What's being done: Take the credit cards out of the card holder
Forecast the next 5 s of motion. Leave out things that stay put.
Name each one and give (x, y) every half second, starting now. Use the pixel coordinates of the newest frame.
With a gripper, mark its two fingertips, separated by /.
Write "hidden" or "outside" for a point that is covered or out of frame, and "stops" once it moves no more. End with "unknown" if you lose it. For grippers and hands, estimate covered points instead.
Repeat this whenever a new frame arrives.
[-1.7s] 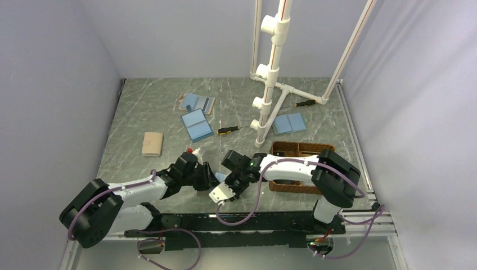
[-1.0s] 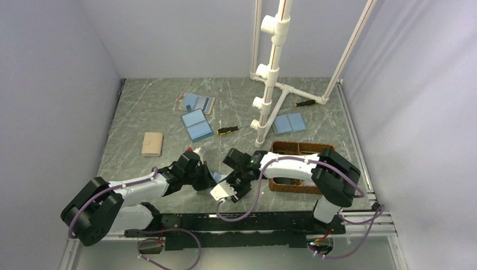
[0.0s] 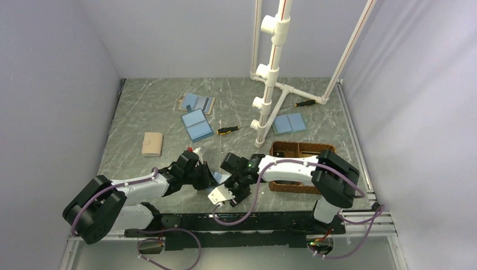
grey card holder with blue sleeves: (219, 183) (218, 182) (218, 182) (215, 182) (212, 183) (211, 182) (211, 182) (210, 181) (207, 182) (204, 181) (204, 181)
robot's left gripper: (217, 185)/(219, 185) (215, 185)/(225, 182) (214, 185)/(224, 182) (210, 182)/(222, 179) (206, 181)/(217, 176) (204, 182)/(214, 175) (202, 181)/(211, 171) (199, 180)/(207, 169) (200, 187)/(209, 180) (197, 189)/(198, 189) (198, 187)/(198, 187)
robot's right gripper: (237, 199)/(230, 191) (232, 199)/(225, 190) (231, 198)/(225, 188) (226, 193)/(223, 186) (219, 186)/(218, 184) (213, 184)/(213, 184) (208, 184)/(208, 184) (204, 181)/(204, 181) (199, 173)/(199, 173) (197, 167)/(197, 167) (201, 158)/(201, 156)

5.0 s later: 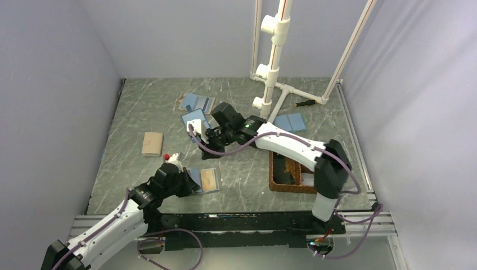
grey card holder with blue sleeves: (203, 180) (214, 180) (223, 180) (220, 178) (218, 179) stops
gold card with black stripe: (209, 180) (219, 180) (228, 180) (224, 178) (223, 179) stops
robot's left gripper: (199, 187)/(199, 187) (211, 185)/(211, 185) (217, 185)/(217, 185) (212, 184)/(212, 184) (211, 184)/(211, 184) (205, 185)/(208, 183) (193, 182)/(200, 180) (198, 172)/(209, 171) (209, 178)/(214, 177) stops
robot's right gripper: (202, 158)/(202, 155) (235, 176)/(227, 154) (244, 191)/(234, 173) (246, 188)/(236, 172) (241, 186)/(234, 170) (233, 180)/(231, 171) (227, 177)/(226, 174) (223, 174)/(223, 172) (227, 169)/(227, 167) (226, 172)/(226, 171) (229, 175)/(229, 172)

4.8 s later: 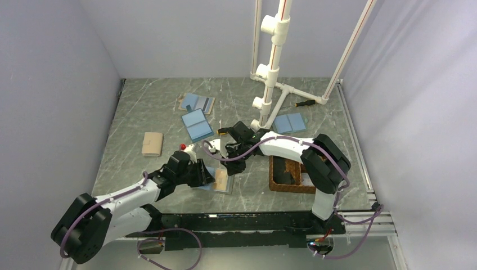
gold card with black stripe: (221, 180) (220, 180) (220, 180) (219, 180) (217, 180) (214, 179) (211, 178) (208, 177) stops
robot's right gripper: (228, 175)/(228, 173) (230, 176)/(230, 171) (230, 178)/(230, 171) (229, 178)/(229, 169) (227, 177)/(228, 168) (224, 178)/(226, 169) (220, 172)/(222, 168) stops

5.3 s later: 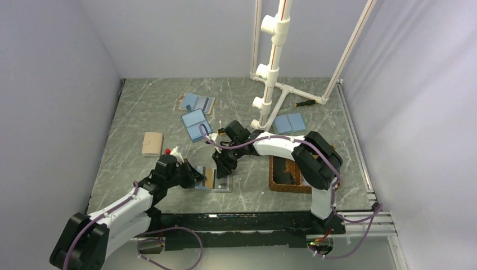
grey card holder with blue sleeves: (212, 179) (210, 175) (213, 173) (210, 168) (211, 164) (213, 161) (213, 160) (213, 160) stops
gold card with black stripe: (208, 178) (209, 174) (211, 172) (211, 168) (211, 164) (212, 162) (212, 161) (211, 161) stops
robot's left gripper: (205, 178)/(205, 178) (205, 174)/(205, 174) (208, 173)/(208, 173) (207, 169)/(207, 169) (208, 166)/(208, 166) (208, 163)/(208, 163) (208, 162)/(208, 162) (207, 163)/(207, 163) stops
robot's right gripper: (217, 177)/(219, 173) (216, 174)/(218, 171) (216, 172)/(217, 167) stops

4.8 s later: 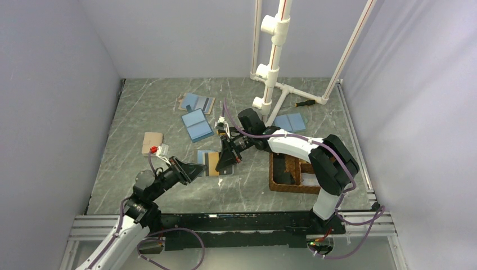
grey card holder with blue sleeves: (215, 163) (215, 164) (216, 166) (216, 167) (215, 168) (212, 168) (211, 169) (209, 169) (210, 171) (213, 173) (216, 176)
gold card with black stripe: (212, 164) (213, 165) (214, 167) (215, 168) (215, 168) (215, 168) (217, 167) (218, 166) (217, 170) (219, 174) (241, 168)
robot's left gripper: (204, 165)/(205, 165) (197, 164)/(205, 165) (188, 167)/(200, 167) (196, 164)/(203, 166) (204, 165)/(204, 165) (200, 167)/(200, 167) (198, 168)/(198, 168) (196, 169)/(196, 169) (196, 170)/(196, 170) (200, 170)/(200, 170) (203, 175)/(203, 175)
robot's right gripper: (216, 170)/(216, 170) (217, 171)/(217, 171) (219, 172)/(219, 172) (219, 173)/(219, 173) (220, 173)/(220, 173) (220, 172)/(220, 172) (222, 171)/(222, 171) (224, 170)/(224, 170) (224, 169)/(224, 169) (224, 176)/(224, 176) (241, 170)/(241, 170)

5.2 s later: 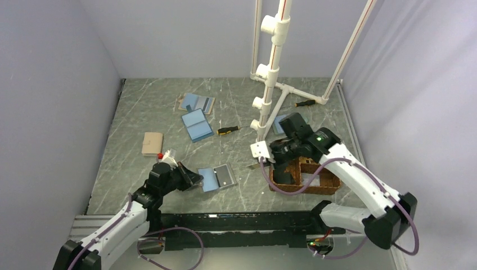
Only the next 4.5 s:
gold card with black stripe: (257, 165) hidden hidden hidden (310, 158) (311, 158) (312, 159) stops
robot's left gripper: (202, 177)/(202, 177) (200, 179)/(200, 179) (194, 183)/(202, 177) (188, 173)/(202, 164) (198, 149)/(214, 147) (190, 132)/(209, 129) (188, 127)/(208, 125) (186, 122)/(205, 120) (186, 126)/(204, 125) (195, 143)/(211, 140)
robot's right gripper: (262, 165)/(262, 165) (294, 157)/(294, 157) (312, 160)/(312, 160) (320, 158)/(320, 158) (327, 155)/(327, 155) (337, 157)/(337, 157) (329, 154)/(329, 154) (329, 151)/(329, 151) (321, 162)/(323, 155) (309, 162)/(312, 155)

